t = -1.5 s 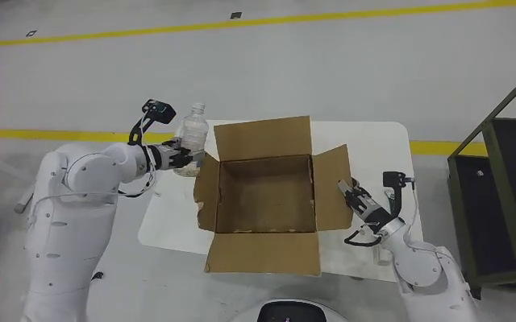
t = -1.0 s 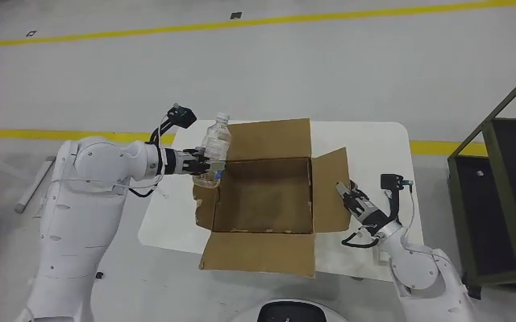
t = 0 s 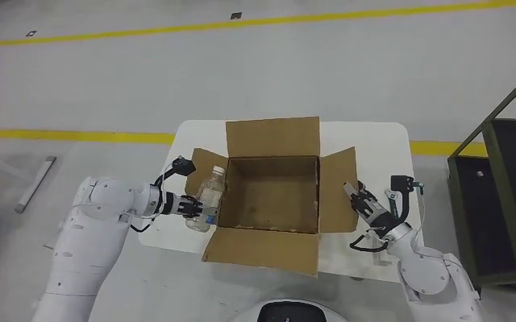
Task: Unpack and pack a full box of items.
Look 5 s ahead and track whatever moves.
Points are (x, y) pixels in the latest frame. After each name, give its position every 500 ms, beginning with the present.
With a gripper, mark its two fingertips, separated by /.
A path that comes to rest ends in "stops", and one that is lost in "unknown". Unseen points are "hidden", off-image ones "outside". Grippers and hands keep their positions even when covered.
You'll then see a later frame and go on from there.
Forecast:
open cardboard box: (271, 196) (272, 196) (274, 196) (273, 196) (269, 196) (259, 200) (244, 207) (243, 208) (245, 208) (245, 208) (249, 206)
clear plastic water bottle: (207, 201) (207, 201) (207, 201) (207, 201) (207, 201) (207, 201) (207, 201) (207, 201) (234, 218) (239, 217) (241, 215)
robot's left gripper: (203, 207)/(216, 212) (203, 207)/(216, 213) (203, 207)/(216, 213) (203, 207)/(216, 213) (203, 207)/(216, 213) (203, 207)/(216, 213) (203, 207)/(216, 213) (201, 206)/(217, 213) (195, 204)/(218, 215) (196, 202)/(220, 213) (189, 186)/(216, 201)
robot's right gripper: (343, 183)/(343, 183) (343, 183)/(343, 183) (343, 183)/(343, 183) (340, 183)/(345, 184) (342, 183)/(342, 183) (331, 190)/(331, 190) (316, 195)/(317, 195) (315, 197)/(315, 197) (316, 194)/(317, 194) (316, 194)/(316, 194) (320, 192)/(320, 192)

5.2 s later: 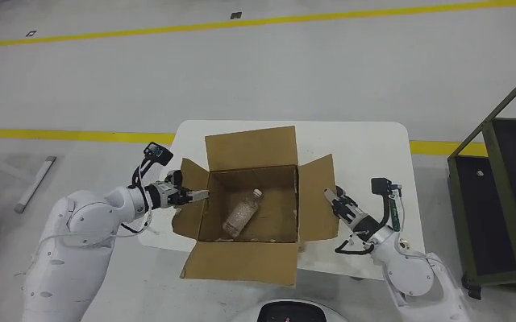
open cardboard box: (251, 205) (271, 199) (288, 194) stops
clear plastic water bottle: (242, 214) (257, 206) (268, 199) stops
small white spray bottle: hidden hidden (383, 243) (383, 243) (383, 243) (383, 243) (383, 243) (383, 243) (382, 243) (386, 231) (396, 202)
robot's left gripper: (179, 177)/(210, 195) (152, 173)/(190, 187) (151, 178)/(189, 189) stops
robot's right gripper: (323, 190)/(323, 190) (354, 182)/(354, 182) (381, 177)/(402, 182) (405, 227)/(469, 221) (382, 234)/(438, 221) (364, 233)/(405, 227) (369, 235)/(406, 232) (367, 237)/(394, 236) (366, 237)/(391, 234) (375, 232)/(385, 232) (409, 185)/(417, 187)

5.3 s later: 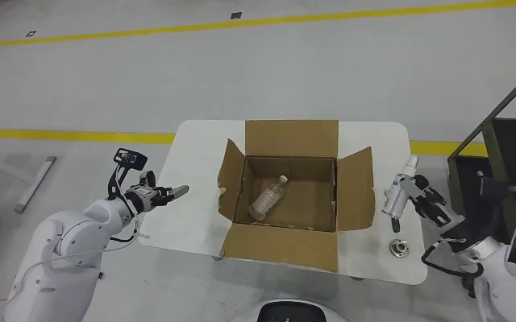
clear plastic water bottle: (268, 199) (268, 199) (268, 199) (268, 199) (268, 199) (265, 199) (260, 200) stops
small white spray bottle: (400, 188) (361, 185) (321, 181) (297, 179) (292, 191) (283, 199) (274, 199) (271, 199) (281, 199) (293, 200) (284, 200)
robot's left gripper: (151, 178)/(189, 189) (151, 178)/(189, 189) (151, 178)/(189, 189) (151, 178)/(189, 189) (151, 178)/(189, 189) (151, 178)/(189, 189) (151, 178)/(189, 189) (152, 177)/(190, 190) (151, 166)/(193, 186) stops
robot's right gripper: (400, 180)/(403, 180) (372, 183)/(374, 182) (317, 169)/(323, 169) (292, 172)/(301, 173) (289, 184)/(297, 186) (278, 193)/(285, 196) (265, 189)/(279, 192) (250, 173)/(286, 178) (292, 160)/(306, 160) (377, 175)/(378, 175) (411, 202)/(412, 202)

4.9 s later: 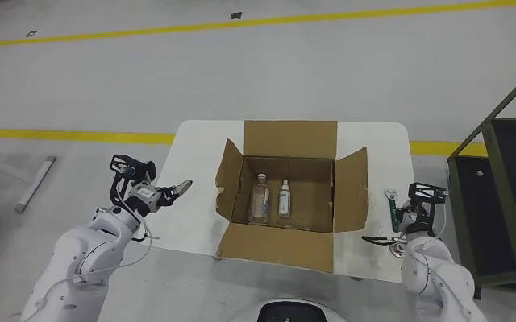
robot's right gripper: (407, 201)/(408, 201) (408, 203)/(408, 203) (420, 202)/(420, 202) (408, 202)/(409, 202) (398, 197)/(399, 197) (390, 202)/(406, 201) (387, 204)/(406, 203) (385, 207)/(401, 207) (385, 208)/(399, 207) (386, 208)/(396, 208) (390, 201)/(391, 201)

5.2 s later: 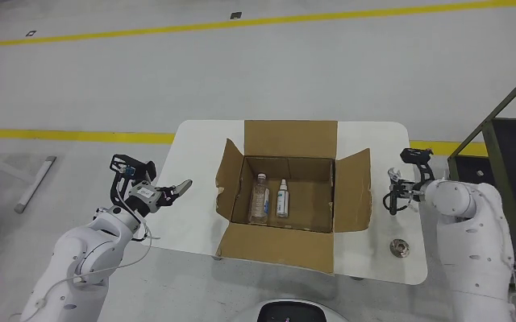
green-handled adjustable wrench: (393, 191) (399, 171) (404, 156) (409, 140) (350, 157) (317, 180) (304, 190) (294, 198) (290, 204) hidden hidden
robot's right gripper: (392, 188)/(393, 188) (398, 168)/(399, 169) (395, 169)/(396, 169) (410, 138)/(410, 138) (343, 152)/(344, 152) (312, 178)/(313, 178) (311, 183)/(312, 183) (292, 196)/(293, 196) (287, 201)/(289, 201) (290, 202)/(291, 202) (279, 197)/(280, 197)

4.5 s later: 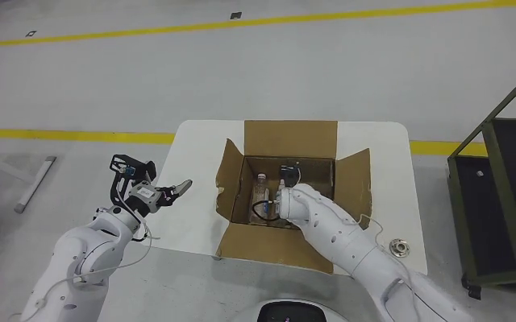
robot's right gripper: (290, 202)/(291, 202) (279, 197)/(280, 197) (278, 171)/(295, 170) (385, 176)/(386, 176) (413, 233)/(413, 233) (403, 238)/(403, 238) (396, 242)/(417, 242) (393, 244)/(416, 244) (392, 247)/(415, 247) stops

